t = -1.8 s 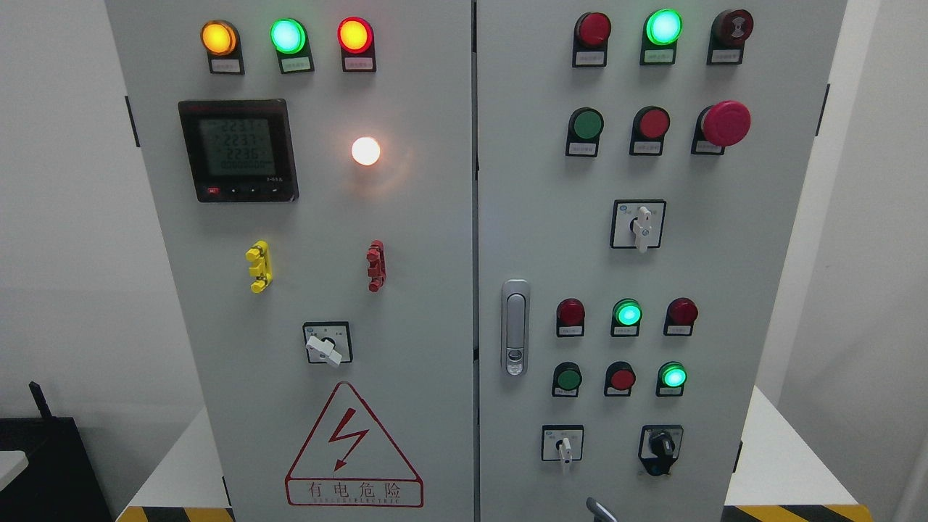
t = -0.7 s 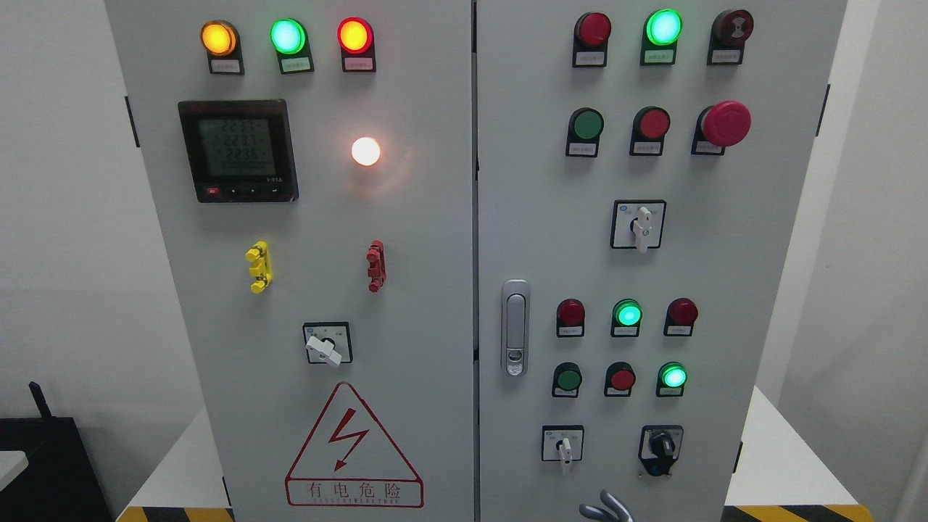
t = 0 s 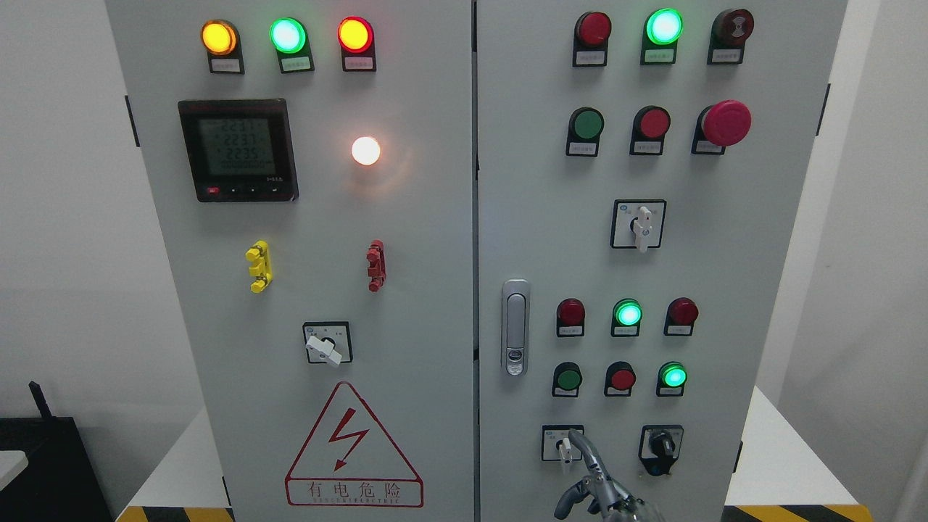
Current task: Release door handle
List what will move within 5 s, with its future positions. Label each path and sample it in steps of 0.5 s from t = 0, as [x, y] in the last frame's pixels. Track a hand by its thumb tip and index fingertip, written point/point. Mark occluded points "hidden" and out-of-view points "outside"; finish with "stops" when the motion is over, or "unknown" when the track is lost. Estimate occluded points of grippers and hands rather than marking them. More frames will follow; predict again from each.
grey five-fingered robot hand: [513, 521]/[573, 434] [490, 505]/[532, 410] [482, 476]/[516, 386] [482, 462]/[514, 377] [484, 453]/[516, 371] [483, 448]/[515, 367] [481, 446]/[513, 366] [483, 448]/[513, 368] [485, 452]/[516, 370] stops

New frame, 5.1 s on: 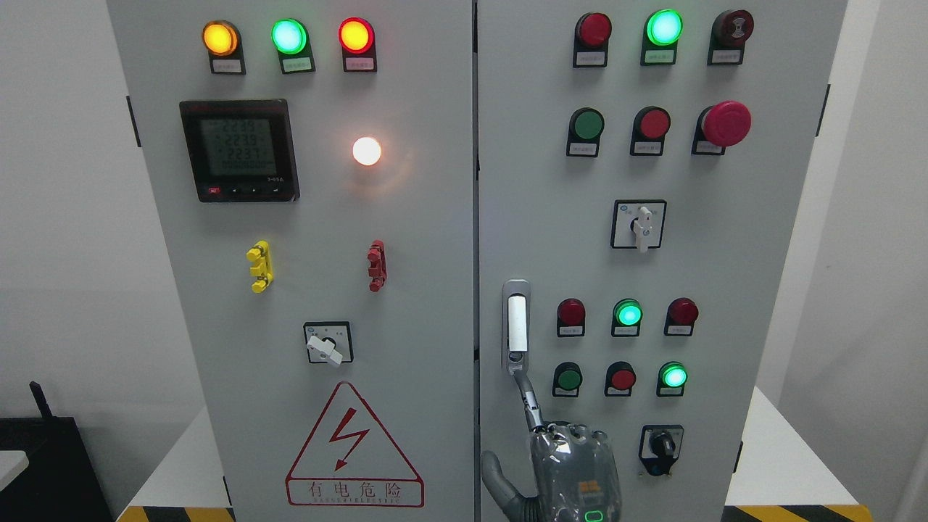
grey five-fingered robot hand: [487, 454]/[518, 371] [489, 445]/[521, 361] [483, 448]/[513, 368] [486, 452]/[512, 388] [496, 450]/[520, 419] [500, 444]/[530, 437] [501, 438]/[537, 434] [501, 431]/[543, 432] [503, 424]/[548, 427] [497, 405]/[542, 409] [496, 390]/[541, 398]

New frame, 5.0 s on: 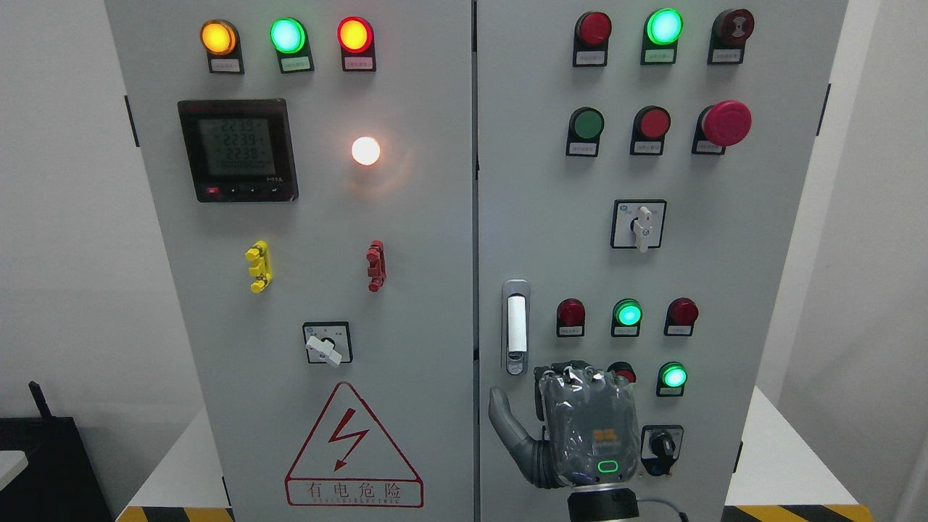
grey five-fingered robot hand: [496, 390]/[541, 397] [502, 380]/[547, 389] [505, 364]/[548, 376] [508, 355]/[551, 368] [506, 354]/[551, 367] stops

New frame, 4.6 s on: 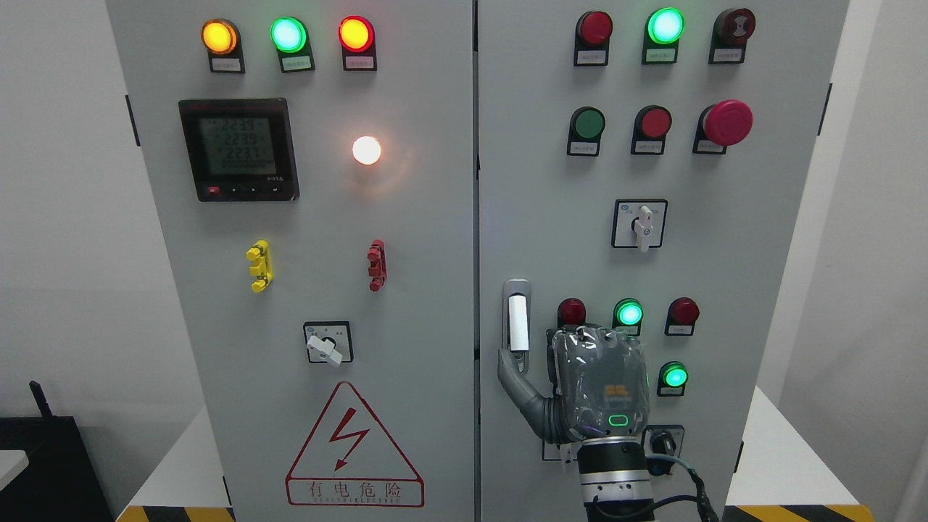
grey five-fingered robot hand: [505, 349]/[552, 362] [508, 347]/[556, 361] [511, 345]/[560, 360] [515, 343]/[565, 359] [520, 343]/[570, 358] [526, 342]/[575, 357] [530, 342]/[579, 356] [535, 340]/[582, 354] [539, 337]/[585, 353] stops

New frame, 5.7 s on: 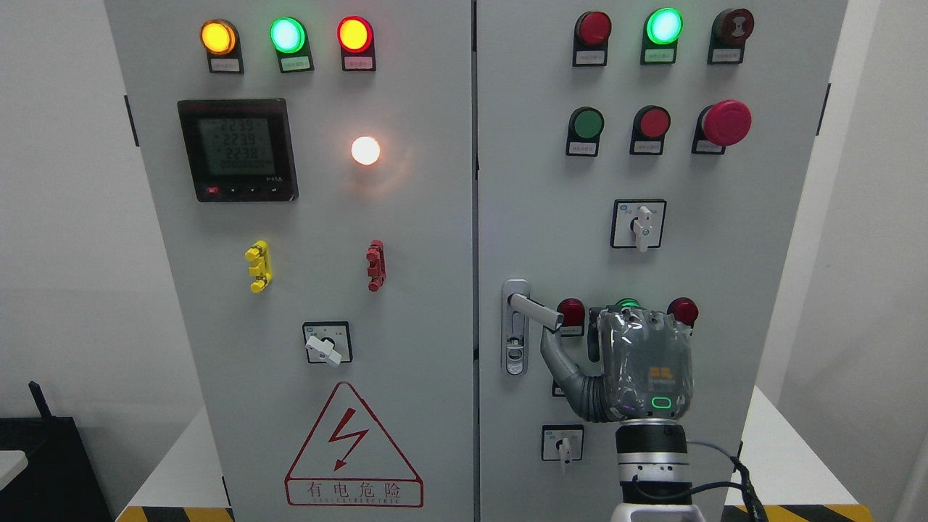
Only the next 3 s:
grey five-fingered robot hand: [547, 329]/[593, 344] [548, 326]/[594, 341] [549, 326]/[594, 343] [548, 339]/[593, 360] [552, 381]/[591, 389] [577, 423]/[597, 387] [608, 429]/[626, 349]

